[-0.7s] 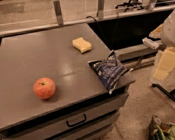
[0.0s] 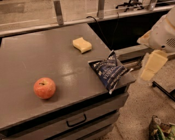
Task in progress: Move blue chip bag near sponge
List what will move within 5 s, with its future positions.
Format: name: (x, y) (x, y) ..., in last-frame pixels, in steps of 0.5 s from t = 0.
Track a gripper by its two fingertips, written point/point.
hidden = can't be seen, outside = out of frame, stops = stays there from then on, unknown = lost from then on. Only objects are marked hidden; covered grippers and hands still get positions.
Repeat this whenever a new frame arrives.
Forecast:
blue chip bag: (109, 71) (104, 71) (98, 70) (95, 69) (95, 68) (95, 68) (95, 68) (95, 68) (94, 66) (93, 62) (93, 57)
robot gripper: (140, 82)/(138, 42) (122, 85)/(120, 48) (103, 87)/(103, 54) (91, 87)/(92, 59) (91, 83)/(92, 62) (92, 81)/(92, 64) (92, 81)/(92, 64) (92, 81)/(92, 64) (91, 77)/(91, 61) (90, 72)/(91, 56) (90, 67)/(91, 51)

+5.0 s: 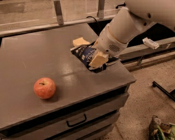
blue chip bag: (93, 57) (98, 45) (103, 34) (105, 25) (103, 22) (103, 25) (101, 30) (97, 34) (94, 39) (91, 44) (91, 44)
yellow sponge: (82, 45) (82, 45) (82, 45) (82, 45) (82, 45) (82, 45) (82, 45) (82, 45) (81, 45) (78, 51) (78, 51)
robot gripper: (90, 67)/(91, 51) (95, 56)/(97, 39) (100, 44)/(102, 28) (102, 35)/(105, 18) (100, 32)/(103, 17) (100, 34)/(103, 20) (98, 37)/(101, 24) (95, 41)/(98, 28) (92, 45)/(94, 32) (91, 52)/(96, 24) (95, 51)/(101, 20)

